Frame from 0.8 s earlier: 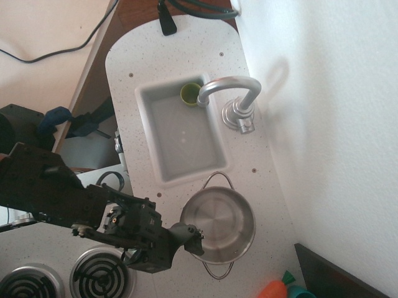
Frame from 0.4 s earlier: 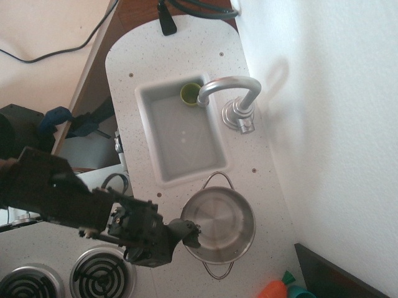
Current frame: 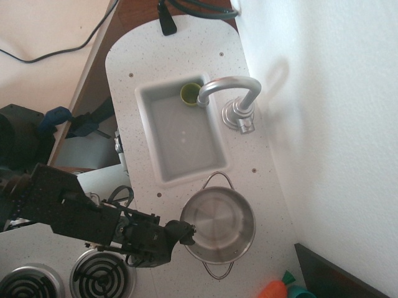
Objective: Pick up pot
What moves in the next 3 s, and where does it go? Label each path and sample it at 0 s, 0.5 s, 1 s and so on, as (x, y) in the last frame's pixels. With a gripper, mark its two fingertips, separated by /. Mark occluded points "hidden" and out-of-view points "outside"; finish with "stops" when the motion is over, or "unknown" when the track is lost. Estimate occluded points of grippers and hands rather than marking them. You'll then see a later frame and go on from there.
steel pot: (218, 225) (213, 226) (208, 226) (203, 225) (201, 224) (197, 230) (193, 252)
black gripper: (195, 232)/(194, 243) (191, 235)/(185, 240) (187, 237)/(177, 239) (185, 241)/(175, 244) (185, 243)/(176, 247) (178, 248)/(171, 251) (170, 273)/(164, 276)

